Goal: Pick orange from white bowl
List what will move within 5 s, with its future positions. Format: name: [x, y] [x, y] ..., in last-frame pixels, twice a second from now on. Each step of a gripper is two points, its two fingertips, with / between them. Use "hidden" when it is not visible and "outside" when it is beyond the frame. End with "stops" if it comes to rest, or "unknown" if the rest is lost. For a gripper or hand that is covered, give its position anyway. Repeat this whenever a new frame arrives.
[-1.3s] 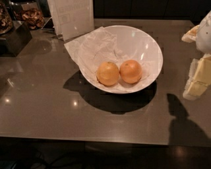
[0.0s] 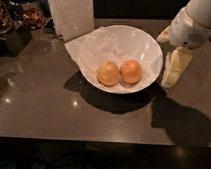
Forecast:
reddish orange: [131, 71] [131, 71] [131, 71] [131, 71] [131, 71] [131, 71] [131, 71] [130, 71] [133, 67] [136, 62] [140, 57]
robot gripper: [158, 40]/[166, 85] [151, 42]/[159, 84] [149, 44]/[155, 83] [137, 47]/[144, 82] [131, 51]/[138, 81] [129, 56]/[134, 81] [126, 60]/[131, 83] [125, 61]/[128, 81] [127, 57]/[129, 78] [131, 52]/[132, 73] [134, 47]/[136, 69]

